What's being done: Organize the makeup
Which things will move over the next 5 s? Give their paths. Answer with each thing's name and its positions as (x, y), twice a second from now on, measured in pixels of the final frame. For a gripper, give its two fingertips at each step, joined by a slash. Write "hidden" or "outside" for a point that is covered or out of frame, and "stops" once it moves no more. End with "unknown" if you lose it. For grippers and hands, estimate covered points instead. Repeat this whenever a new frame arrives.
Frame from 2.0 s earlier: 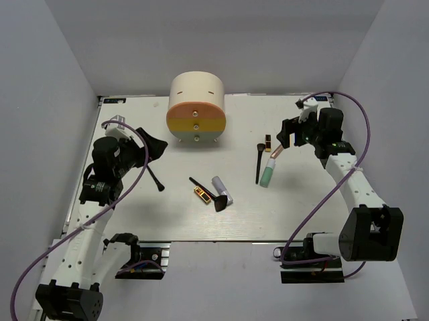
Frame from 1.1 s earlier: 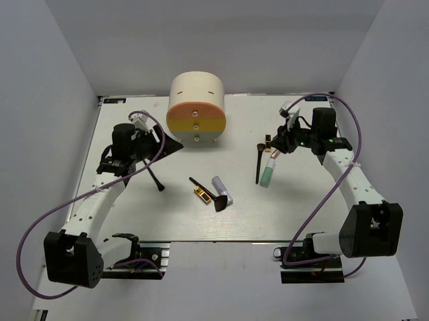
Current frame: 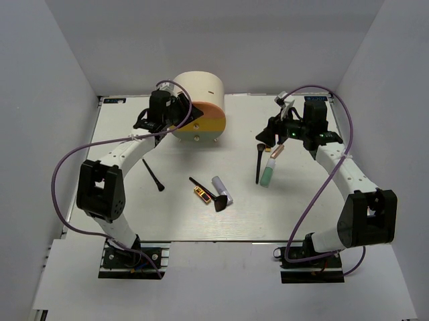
orange drawer: (196, 110) (197, 113) (197, 120) (196, 122) stops
green bottle with white cap: (267, 173) (267, 173) (267, 173) (267, 173) (267, 173) (267, 173) (268, 173) (271, 174) (269, 166) (263, 136) (231, 97)
robot's left gripper: (194, 117)/(202, 113) (197, 116)/(201, 114) (196, 129)/(201, 127) (192, 135)/(204, 130) (186, 134)/(200, 130) (167, 152)/(180, 147) (161, 174)/(174, 167) (159, 175)/(172, 167) (160, 178)/(172, 170) stops
robot's right gripper: (256, 136)/(264, 130) (256, 137)/(264, 130) (255, 138)/(263, 131) (253, 140)/(263, 131) (255, 145)/(266, 136) (270, 155)/(280, 153) (268, 168)/(280, 169) (265, 172)/(276, 174) (267, 174)/(274, 175) (262, 151)/(268, 149) (228, 91)/(232, 84)

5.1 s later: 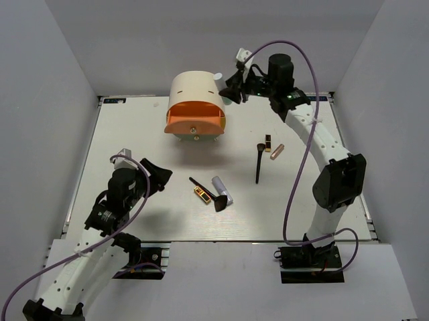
green bottle with white cap: (223, 89) (202, 102) (198, 110) (196, 113) hidden hidden hidden hidden hidden hidden hidden
lavender bottle: (223, 191) (223, 191) (223, 191) (223, 191) (223, 191) (223, 191) (223, 191) (223, 191) (222, 190) (224, 185) (232, 173)
robot's left gripper: (158, 179)/(170, 171) (158, 180)/(170, 172) (158, 181)/(170, 172) (158, 180)/(170, 172) (158, 181)/(170, 173) (155, 185)/(163, 179) (153, 187)/(164, 179) (154, 188)/(167, 179) (152, 190)/(164, 180) (153, 191)/(164, 181) (156, 189)/(168, 180)
robot's right gripper: (218, 92)/(222, 85) (195, 103)/(197, 95) (195, 113)/(195, 105) (195, 115)/(196, 101) (194, 107)/(195, 100) (208, 84)/(210, 81) (236, 138)/(236, 138) (224, 183)/(229, 175) (218, 190)/(228, 182) (218, 187)/(223, 183) (226, 175)/(228, 168)

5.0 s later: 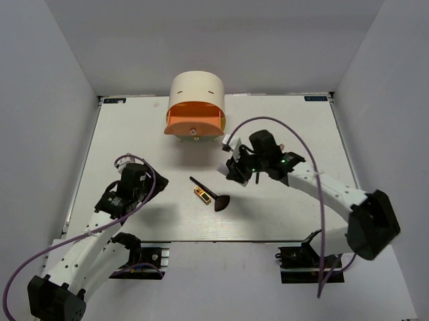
orange drawer: (194, 124) (194, 124) (194, 124) (194, 124) (195, 124) (198, 116) (199, 109) stops
lavender bottle: (233, 175) (216, 121) (199, 111) (201, 116) (204, 106) hidden hidden hidden hidden hidden hidden
robot's left gripper: (155, 190)/(167, 180) (166, 182)/(178, 174) (166, 179)/(177, 173) (171, 163)/(179, 159) (186, 137)/(190, 136) (191, 123)/(195, 122) (188, 113)/(194, 110) (185, 123)/(190, 120) (195, 135)/(200, 131) (196, 127)/(203, 122) (199, 126)/(204, 121)
robot's right gripper: (226, 177)/(229, 170) (209, 119)/(211, 110) (191, 113)/(193, 105) (191, 115)/(195, 99) (216, 94)/(216, 94) (238, 100)/(238, 100) (247, 106)/(247, 106) (249, 117)/(251, 115) (248, 132)/(252, 127) (252, 133)/(255, 129) (253, 134)/(257, 130)

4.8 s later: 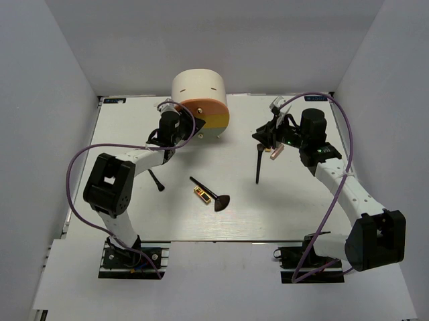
yellow drawer: (200, 122) (200, 121) (197, 129) stops
black round powder brush: (259, 162) (259, 162) (259, 162) (259, 162) (259, 162) (259, 162) (260, 162) (258, 163) (249, 141) (220, 107) (202, 114)
robot's left gripper: (198, 126)/(204, 121) (200, 124)/(203, 121) (196, 138)/(199, 135) (197, 140)/(200, 137) (195, 145)/(203, 138) (187, 141)/(200, 132) (155, 160)/(172, 149) (145, 190)/(164, 179) stops
robot's right gripper: (252, 134)/(256, 130) (254, 135)/(258, 130) (253, 138)/(259, 132) (253, 143)/(260, 136) (255, 147)/(263, 140) (259, 165)/(263, 164) (257, 163)/(264, 163) (256, 160)/(258, 159) (247, 136)/(248, 135) (216, 107)/(216, 105) (193, 116)/(193, 114)

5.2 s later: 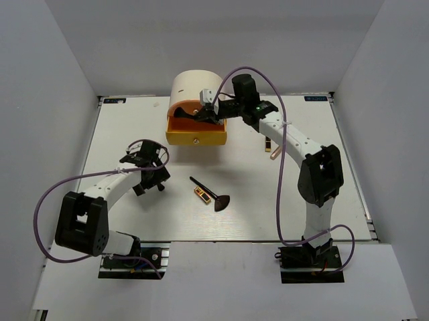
slim black makeup brush: (153, 175) (153, 175) (153, 175) (154, 167) (160, 135) (175, 115) (183, 112) (188, 119) (193, 120) stops
robot's left gripper: (144, 191)/(163, 180) (146, 182)/(164, 173) (148, 182)/(158, 177) (152, 178)/(153, 177) (166, 138)/(167, 138) (177, 115)/(178, 117) (183, 111)/(184, 112) (183, 111)/(188, 119) (172, 101)/(184, 109) (159, 154)/(172, 151) (157, 168)/(169, 162)
robot's right gripper: (194, 119)/(194, 116) (199, 123)/(199, 112) (214, 126)/(216, 115) (231, 137)/(234, 127) (239, 142)/(242, 133) (246, 142)/(250, 133) (250, 143)/(255, 135) (251, 144)/(256, 135) (242, 163)/(244, 154) (214, 197)/(216, 187) (209, 191)/(213, 182)

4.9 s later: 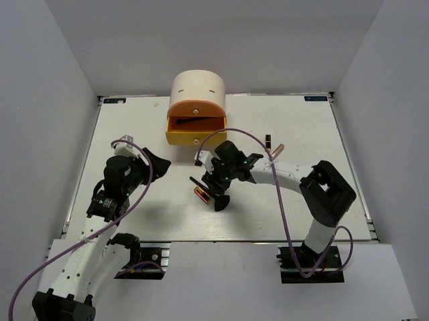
black fan brush: (211, 194) (211, 194) (211, 191) (209, 174) (196, 121) (197, 122) (198, 121) (201, 127) (203, 130) hidden hidden
robot's left gripper: (157, 167)/(169, 161) (156, 169)/(168, 163) (155, 171)/(167, 165) (157, 174)/(168, 168) (160, 175)/(170, 169) (161, 175)/(171, 169) (163, 177)/(172, 170) (164, 177)/(173, 170) (165, 175)/(174, 169) stops
robot's right gripper: (210, 192)/(213, 183) (209, 196)/(213, 187) (208, 192)/(209, 189) (209, 176)/(210, 174) (196, 119)/(196, 116) (196, 121)/(197, 119) (198, 121)/(198, 118) (198, 124)/(199, 118) (200, 137)/(200, 137) (205, 135)/(205, 135) (206, 126)/(206, 126)

